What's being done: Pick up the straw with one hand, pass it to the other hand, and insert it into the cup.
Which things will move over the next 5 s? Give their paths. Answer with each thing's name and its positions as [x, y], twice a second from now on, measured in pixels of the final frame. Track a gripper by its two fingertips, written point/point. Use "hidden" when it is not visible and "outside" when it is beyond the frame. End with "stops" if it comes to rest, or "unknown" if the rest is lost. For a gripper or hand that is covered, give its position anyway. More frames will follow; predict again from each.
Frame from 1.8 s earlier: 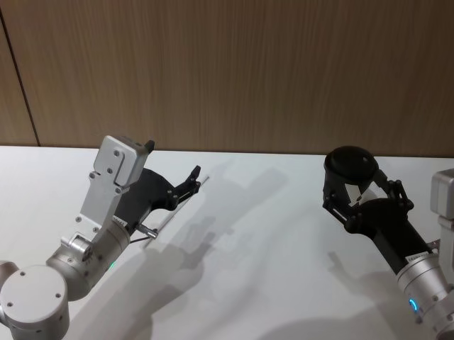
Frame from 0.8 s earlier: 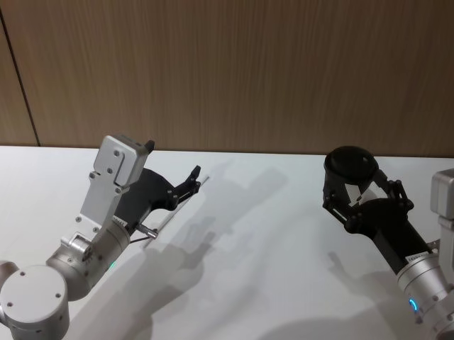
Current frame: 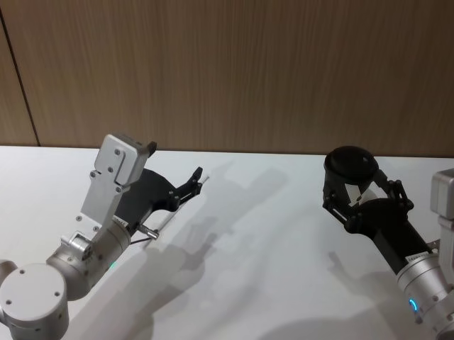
robot's left gripper: [155, 144]/[198, 169] [151, 150]/[196, 173] [134, 161]/[180, 178] [123, 173]/[168, 190] [125, 181]/[167, 201] [125, 196]/[164, 219] [121, 205]/[160, 227] [127, 210]/[165, 231] [130, 217]/[167, 237] [132, 223]/[169, 243] [132, 224]/[169, 244]

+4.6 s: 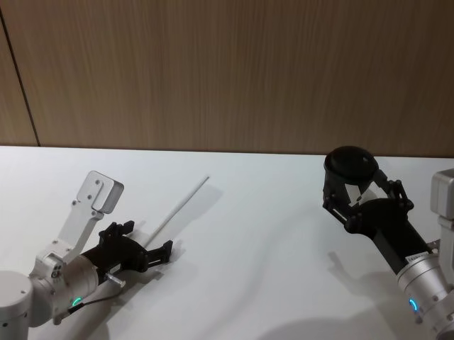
white straw: [176, 212] [176, 212] [176, 212] [177, 212] [179, 213] [180, 209] [186, 189] [192, 168] [205, 143] [219, 116] [237, 99]
robot's left gripper: [132, 223]/[169, 243] [133, 225]/[168, 243] [141, 229]/[160, 239] [146, 234]/[149, 236] [147, 235]/[148, 235] [148, 234]/[149, 235] [152, 218]/[154, 219] [156, 195]/[157, 196] [161, 173]/[162, 174] [173, 146]/[174, 147] [186, 129]/[187, 130]

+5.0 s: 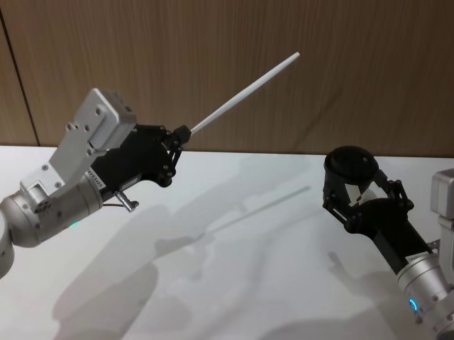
white straw: [237, 99] [241, 95] [245, 92] stops
robot's left gripper: [186, 129]/[187, 130] [192, 123]/[193, 125] stops
robot's right gripper: [328, 184]/[376, 173] [328, 184]/[376, 173] [328, 175]/[377, 164] [329, 141]/[374, 134] [325, 120]/[360, 121] [314, 99]/[343, 106] [303, 81]/[330, 93] [291, 74]/[318, 90] [275, 68]/[302, 87] [255, 63]/[283, 83] [242, 60]/[270, 80]

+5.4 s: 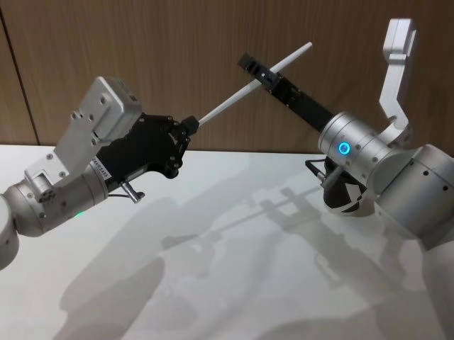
white straw: [248, 89] [248, 91] [249, 93] [250, 96] [250, 96] [250, 96] [250, 96] [250, 96] [250, 96] [250, 102] [256, 91]
robot's left gripper: [194, 120]/[195, 122] [194, 120]/[195, 122] [194, 120]/[195, 122] [194, 120]/[195, 122] [194, 120]/[195, 122] [194, 120]/[195, 122] [194, 121]/[195, 122] [194, 121]/[195, 122] [194, 120]/[195, 122] [193, 118]/[198, 124] [188, 106]/[209, 132]
robot's right gripper: [243, 59]/[271, 80] [248, 62]/[271, 78] [256, 67]/[266, 74] [262, 72]/[264, 73] [263, 72]/[264, 73] [263, 72]/[264, 73] [263, 72]/[264, 73] [263, 72]/[264, 73] [261, 72]/[262, 73] [257, 72]/[258, 73] [263, 61]/[264, 62]

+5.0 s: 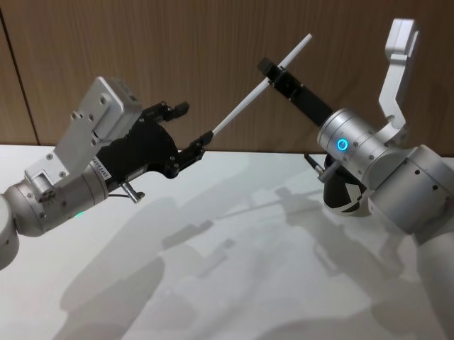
white straw: [256, 91] [287, 67] [330, 38] [362, 19] [386, 9] [403, 14] [411, 30] [406, 54] [406, 66] [407, 79] [406, 86]
robot's left gripper: [188, 106]/[209, 132] [180, 98]/[215, 142] stops
robot's right gripper: [263, 61]/[264, 62] [295, 35]/[296, 36] [341, 4]/[342, 4] outside outside outside outside [401, 27]/[402, 27] [399, 49]/[400, 48] [401, 54]/[401, 54] [397, 63]/[397, 62]

